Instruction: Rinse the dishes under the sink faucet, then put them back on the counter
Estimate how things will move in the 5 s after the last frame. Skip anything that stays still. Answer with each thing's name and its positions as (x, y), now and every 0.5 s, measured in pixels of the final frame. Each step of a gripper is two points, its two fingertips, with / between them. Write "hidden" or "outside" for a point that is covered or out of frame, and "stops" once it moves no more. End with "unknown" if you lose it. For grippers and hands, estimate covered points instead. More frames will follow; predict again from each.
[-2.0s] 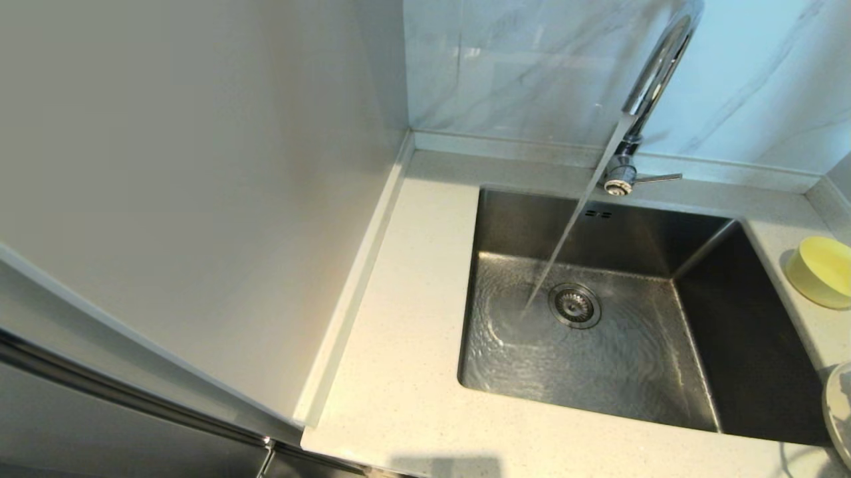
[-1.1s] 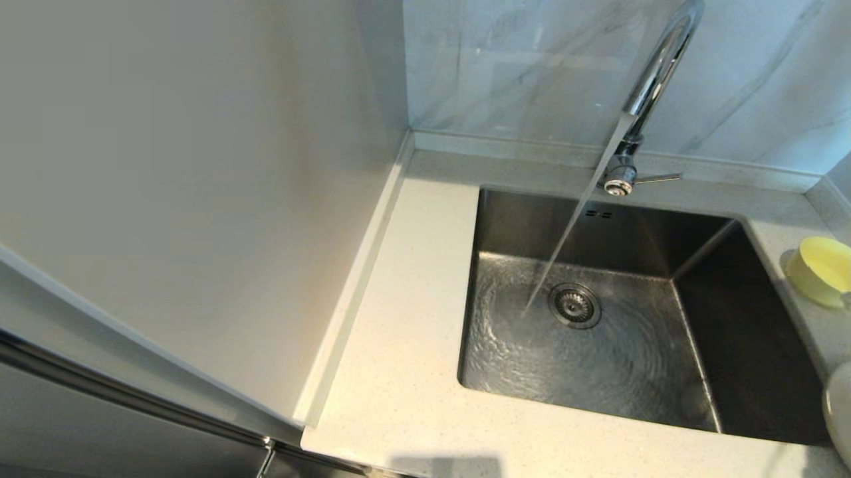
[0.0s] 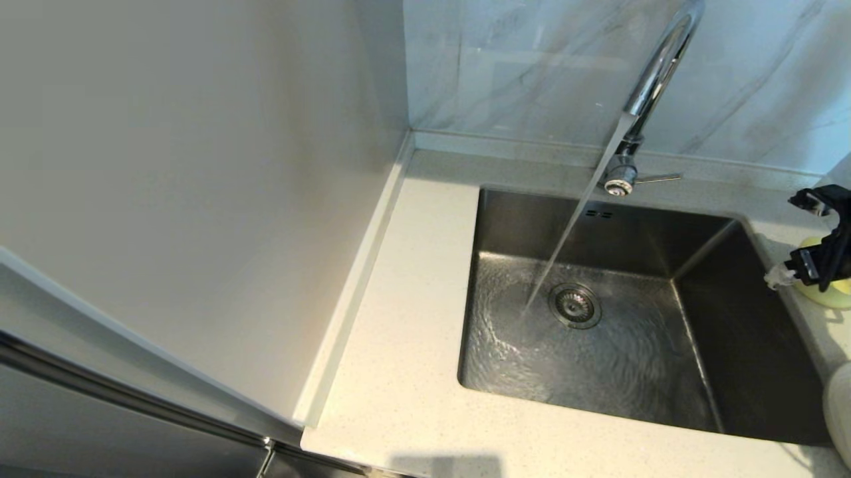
yellow bowl: (824, 272) (822, 266) (794, 264) (737, 269) (686, 246) (635, 223) (601, 215) (591, 227) (577, 230) (563, 232) (565, 234)
robot's right gripper: (770, 284)/(836, 274) (796, 277)/(803, 276) (779, 258)/(781, 257) (711, 269)/(712, 269) (641, 223)/(642, 224) (607, 194)/(608, 195) (599, 189)/(600, 189) (589, 216)/(590, 216) (594, 279)/(595, 278) (558, 250)/(559, 249) (558, 240)/(559, 239)

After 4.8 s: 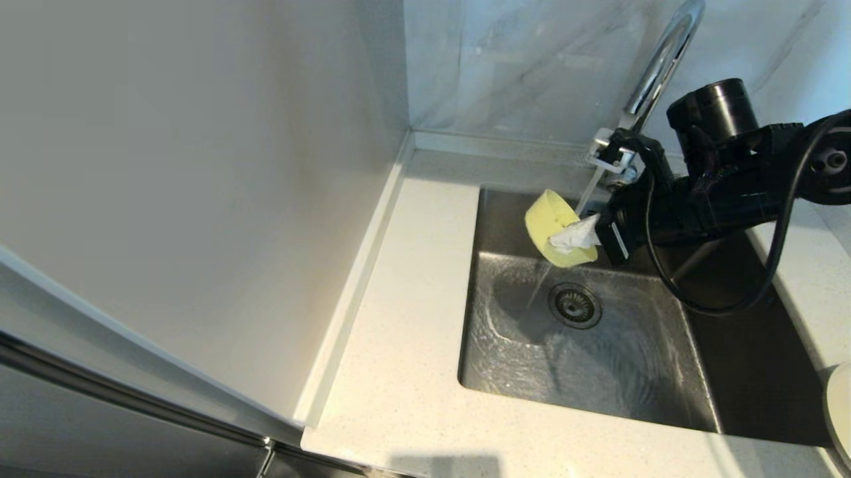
yellow bowl: (560, 230) (572, 240) (617, 244) (667, 219) (687, 220) (736, 164) (769, 129) (791, 102) (800, 145) (816, 213) (819, 242)
robot's right gripper: (553, 243)/(554, 243) (563, 243)/(564, 242) (617, 252)/(617, 252) (681, 190)/(681, 191) (719, 162)/(718, 164) (743, 151)/(742, 153) (767, 152)/(766, 153) (841, 65)/(839, 68) (843, 86)/(841, 89) (816, 211)/(817, 212) (784, 251)/(786, 251)

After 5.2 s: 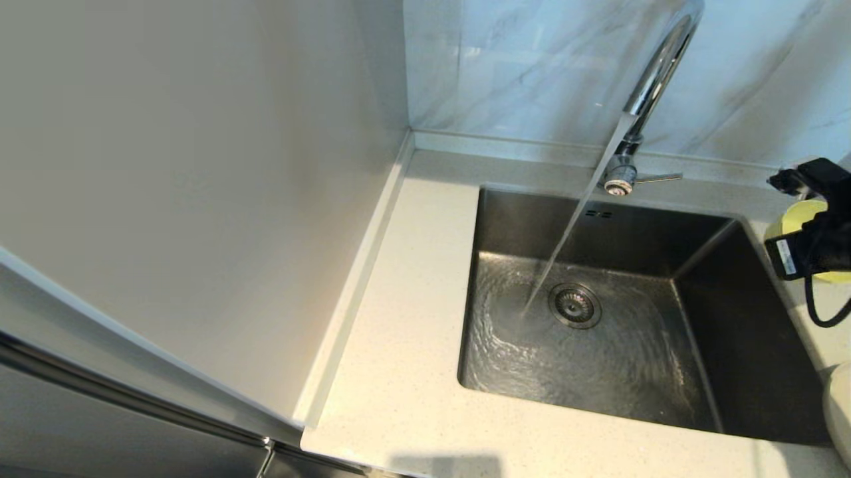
yellow bowl: (812, 242) (824, 243) (824, 250) (824, 256) stops
robot's right gripper: (776, 253)/(777, 253) (795, 255)/(797, 254) (799, 256)/(801, 256) (800, 264)/(802, 264) (785, 270)/(821, 261) (780, 246)/(846, 230) (738, 249)/(820, 234) (774, 276)/outside outside outside outside

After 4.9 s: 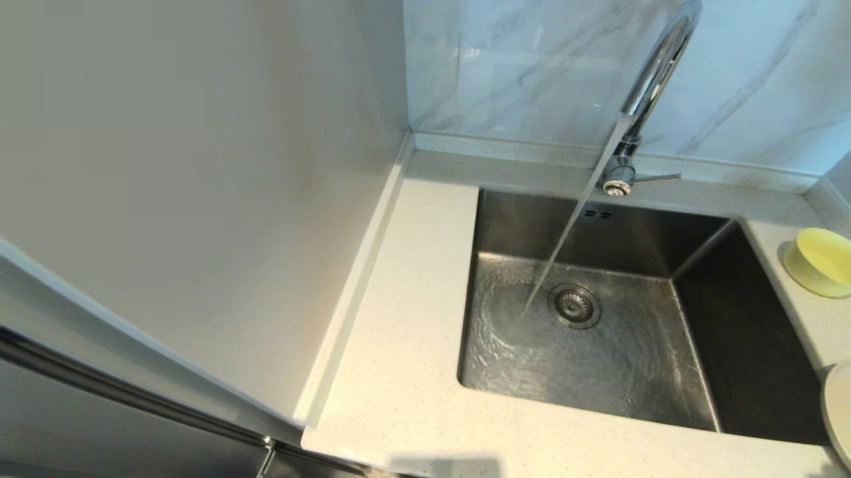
robot's right gripper: outside outside outside (778, 244)/(780, 243) (691, 221)/(693, 221) (666, 205)/(667, 205) (658, 173)/(660, 173) (657, 168)/(658, 168) (662, 163)/(663, 163) (754, 190)/(756, 190) outside

